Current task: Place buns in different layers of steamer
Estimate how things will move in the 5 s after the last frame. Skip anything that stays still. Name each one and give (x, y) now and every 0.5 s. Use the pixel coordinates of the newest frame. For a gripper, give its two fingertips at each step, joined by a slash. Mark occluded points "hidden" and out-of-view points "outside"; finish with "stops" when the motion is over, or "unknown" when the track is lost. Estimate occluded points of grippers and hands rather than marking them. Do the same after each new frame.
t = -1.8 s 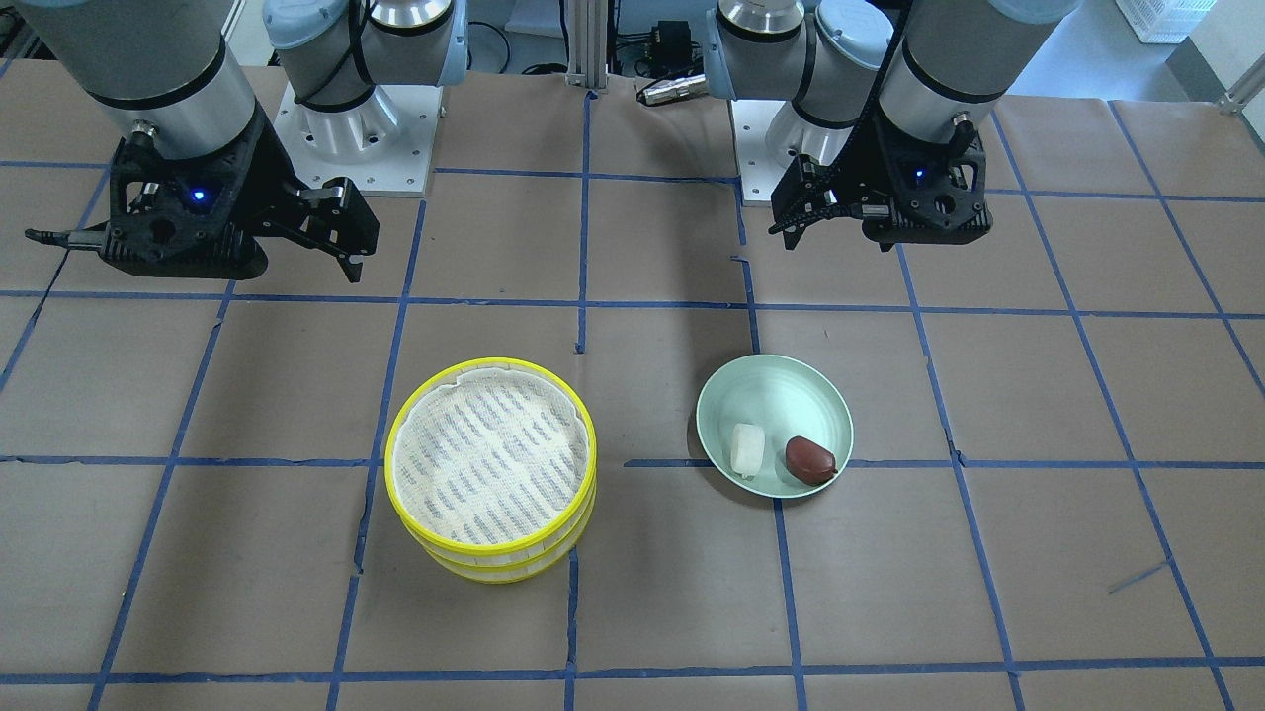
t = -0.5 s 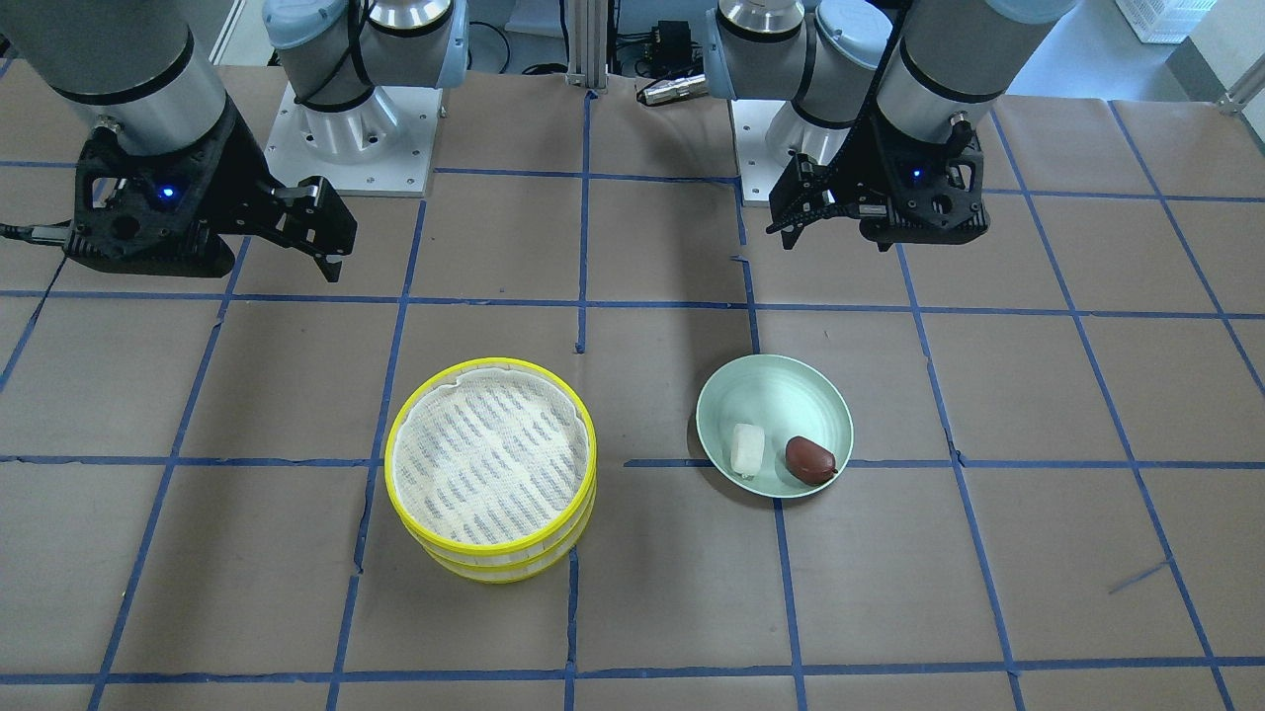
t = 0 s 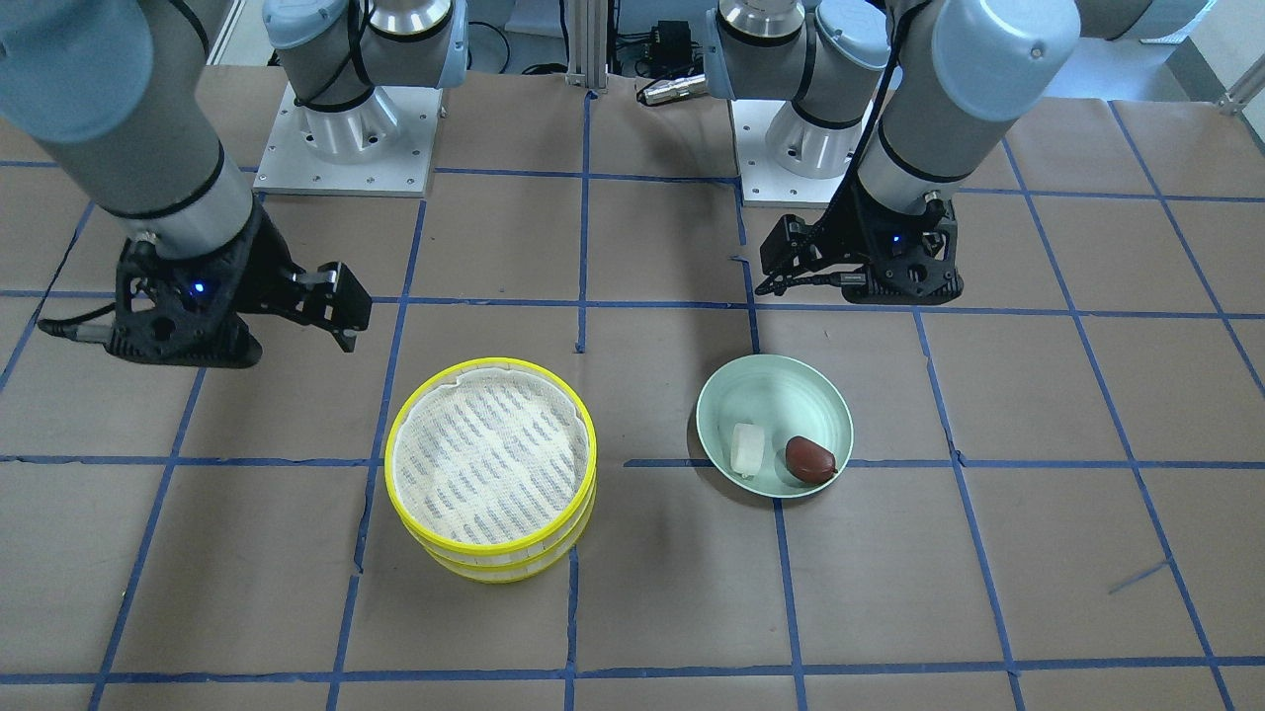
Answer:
yellow-rimmed steamer layer with cloth liner: (490, 460) (490, 460) (490, 460) (476, 444) (458, 425) (323, 410) (173, 395) (166, 396) (163, 398) (191, 402) (319, 412)
white bun: (745, 448) (745, 448) (745, 448) (745, 448) (745, 448) (719, 453) (690, 458) (642, 462) (594, 467) (556, 471) (553, 473)
robot's left gripper: (861, 290)/(779, 290) (841, 358)/(766, 360) (807, 409)/(739, 411) (780, 422)/(718, 425) (766, 429)/(723, 431) (748, 441)/(744, 441) (693, 435)/(688, 435) (554, 424)/(550, 424) (524, 449)/(508, 453) (581, 449)/(509, 457) (757, 469)/(678, 470)
robot's right gripper: (351, 346)/(252, 343) (416, 432)/(327, 433) (435, 448)/(358, 444) (405, 448)/(390, 447) (364, 416)/(356, 416) (218, 408)/(209, 408) (70, 407)/(61, 408) (67, 414)/(58, 415) (64, 414)/(55, 415) (65, 407)/(56, 408) (190, 411)/(181, 411)

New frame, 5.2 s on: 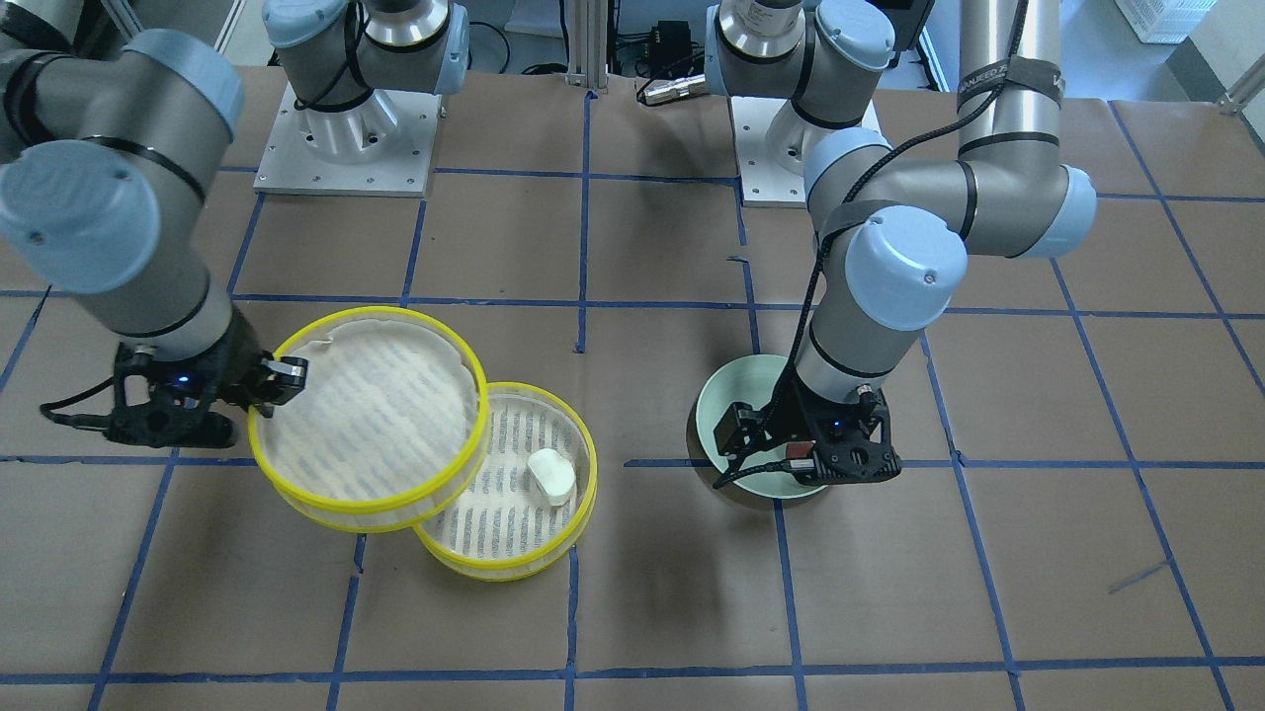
yellow-rimmed steamer layer with cloth liner: (370, 417) (418, 428) (466, 440) (501, 449) (496, 453) stops
brown bun: (810, 460) (810, 460) (810, 460) (802, 456) (771, 440) (740, 424) (670, 414) (594, 416) (525, 419) (537, 428) (549, 438)
robot's left gripper: (805, 462)/(729, 466) (844, 443)/(774, 451) (850, 457)/(783, 465) (841, 470)/(785, 477) (829, 478)/(814, 480) (783, 440)/(774, 441) (682, 418)/(674, 420) (615, 422)/(606, 424) (546, 436)/(537, 439) (554, 432)/(498, 446) (645, 430)/(559, 425)
robot's right gripper: (263, 410)/(254, 409) (386, 409)/(379, 408) (409, 426)/(401, 425) (407, 429)/(400, 428) (399, 434)/(392, 433) (399, 439)/(391, 438) (400, 440)/(393, 439) (405, 439)/(389, 437) (368, 398)/(284, 391) (326, 263)/(223, 263) (369, 213)/(265, 219)

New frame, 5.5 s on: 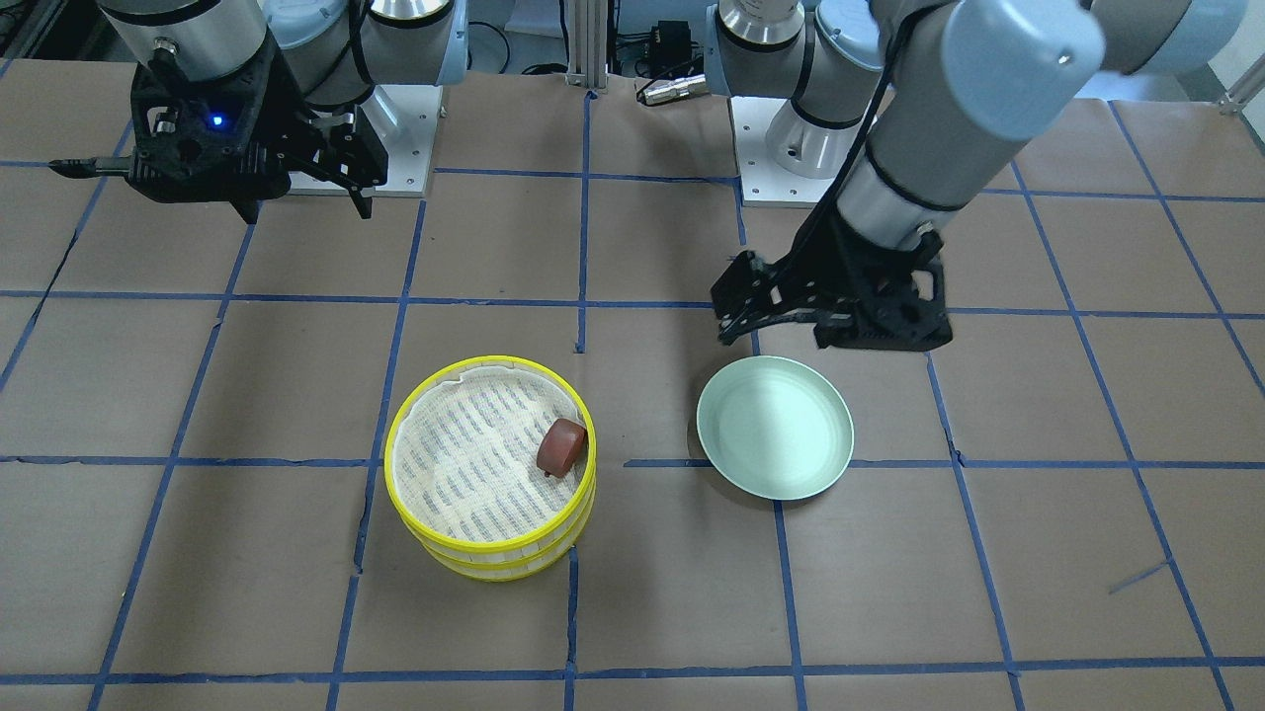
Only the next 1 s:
robot's left gripper: (813, 339)/(727, 336) (877, 240)/(791, 245) (917, 231)/(827, 236)

